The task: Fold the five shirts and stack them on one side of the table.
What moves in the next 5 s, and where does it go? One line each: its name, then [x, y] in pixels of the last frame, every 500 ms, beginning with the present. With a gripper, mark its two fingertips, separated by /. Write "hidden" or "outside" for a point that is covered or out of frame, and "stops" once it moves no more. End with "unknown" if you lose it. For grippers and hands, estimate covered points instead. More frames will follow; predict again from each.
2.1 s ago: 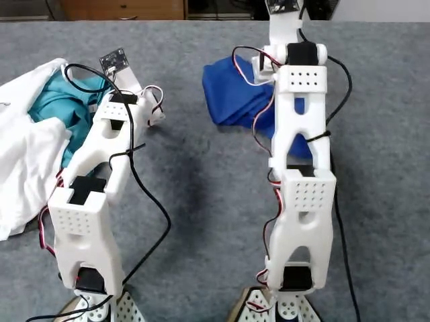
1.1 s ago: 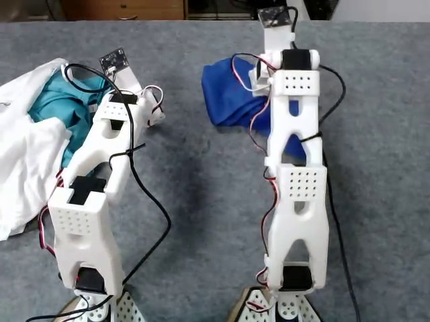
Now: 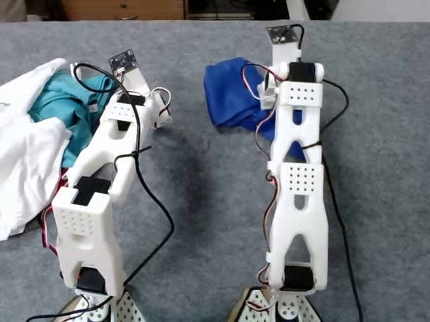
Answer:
blue t-shirt with white print: [261, 105] [262, 105] [270, 108] [269, 119] [250, 134] [252, 117] [289, 127] [291, 144] [293, 160] [292, 165] [292, 168]
left gripper: [143, 134]/[154, 129] [147, 130]/[158, 127] [169, 118]/[180, 116] [157, 98]/[170, 94] [84, 67]/[99, 55] [97, 84]/[113, 75] [165, 109]/[181, 102] [177, 138]/[194, 134] [190, 167]/[207, 165] [178, 157]/[194, 154] [111, 134]/[126, 127]
right gripper: [287, 119]/[279, 119] [289, 113]/[285, 113] [301, 103]/[297, 103] [294, 108]/[290, 109] [261, 109]/[257, 112] [318, 70]/[314, 73] outside outside [421, 187]/[418, 184] [421, 187]/[417, 183] [379, 172]/[369, 168]

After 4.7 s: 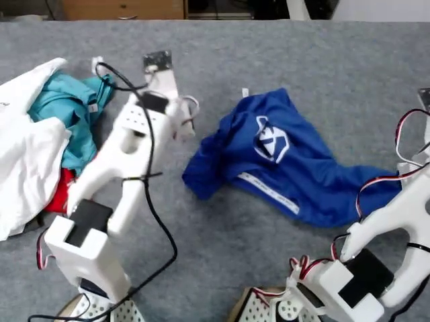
left gripper: [170, 142]/[185, 139] [72, 129]/[87, 118] [32, 149]/[45, 135] [54, 170]/[64, 158] [59, 173]/[69, 161] [59, 173]/[69, 161] [60, 174]/[70, 162] [62, 174]/[72, 162] stops
right gripper: [421, 188]/[414, 180] [351, 160]/[339, 160] [266, 148]/[253, 157] [232, 153]/[220, 166] [234, 137]/[223, 148] [246, 118]/[234, 128] [243, 124]/[232, 137] [235, 136]/[227, 152] [229, 141]/[222, 157] [227, 147]/[223, 154] [228, 143]/[225, 148]

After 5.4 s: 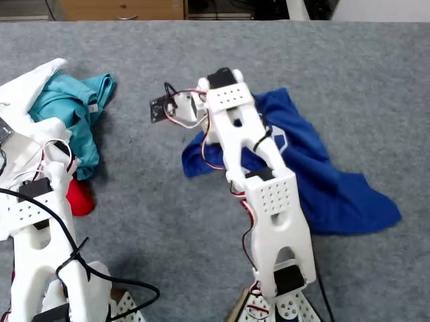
blue t-shirt with white print: [292, 167] [277, 153] [223, 94] [255, 89] [307, 125] [320, 137] [322, 138] [324, 139] [325, 140] [325, 140] [331, 138]
left gripper: [64, 176]/[74, 164] [64, 176]/[74, 164] [74, 160]/[85, 147] [125, 145]/[138, 134] [152, 153]/[166, 144] [128, 148]/[140, 137] [107, 157]/[119, 146] [87, 167]/[98, 156] [79, 171]/[89, 160] stops
right gripper: [229, 138]/[226, 142] [226, 85]/[225, 89] [227, 30]/[224, 34] [325, 20]/[322, 23] [402, 84]/[398, 85] outside outside [296, 146]/[282, 160] [282, 152]/[271, 165] [260, 162]/[252, 174] [284, 138]/[278, 145]

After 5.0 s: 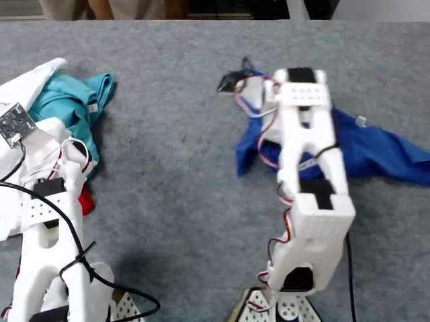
blue t-shirt with white print: [331, 138] [345, 140] [349, 144] stops
left gripper: [79, 173]/[89, 162] [79, 173]/[89, 162] [88, 175]/[99, 164] [91, 175]/[102, 166] stops
right gripper: [284, 138]/[278, 145] [352, 146]/[347, 151] [384, 160]/[375, 166] [379, 187]/[368, 195] [367, 213]/[355, 222] [355, 215]/[345, 226] [344, 202]/[337, 217] [349, 201]/[339, 216] [346, 201]/[337, 216] [339, 191]/[329, 206] [335, 186]/[327, 201]

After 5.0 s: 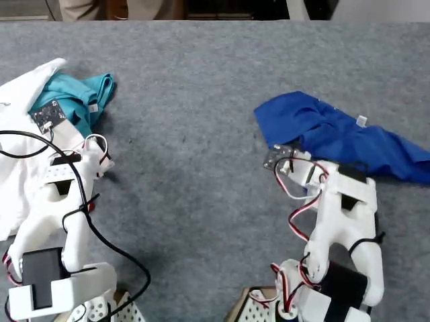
blue t-shirt with white print: [347, 145] [347, 145] [346, 144] [346, 144] [352, 144] [359, 145] [358, 135] [346, 111] [296, 117] [247, 122] [248, 131]
left gripper: [94, 174]/[105, 167] [94, 174]/[105, 167] [94, 174]/[105, 167] [94, 174]/[105, 167] [121, 165]/[134, 158] [149, 156]/[163, 148] [155, 147]/[170, 139] [130, 140]/[144, 130] [106, 152]/[119, 140] [82, 164]/[95, 150] [122, 163]/[134, 147]
right gripper: [335, 186]/[327, 201] [333, 184]/[323, 200] [323, 187]/[314, 201] [320, 190]/[315, 197] outside outside outside [382, 80]/[378, 82] [346, 55]/[342, 57] [311, 29]/[306, 32] [341, 52]/[337, 53]

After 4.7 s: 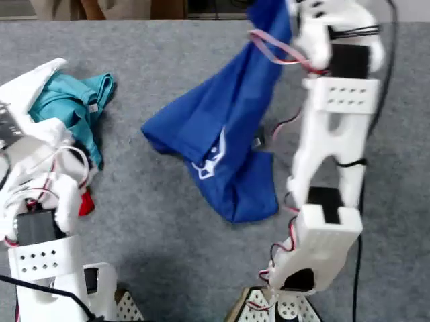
blue t-shirt with white print: [227, 125] [262, 135] [259, 144] stops
left gripper: [73, 169]/[85, 154] [155, 158]/[167, 142] [191, 152]/[210, 144] [203, 148]/[220, 139] [209, 145]/[224, 138] [209, 143]/[225, 137] [209, 144]/[225, 138] [212, 145]/[222, 140] [214, 143]/[219, 140] [212, 140]/[216, 138] [206, 134]/[210, 131]
right gripper: [296, 19]/[292, 21] [370, 74]/[366, 74] [349, 110]/[345, 110] [344, 116]/[340, 116] stops

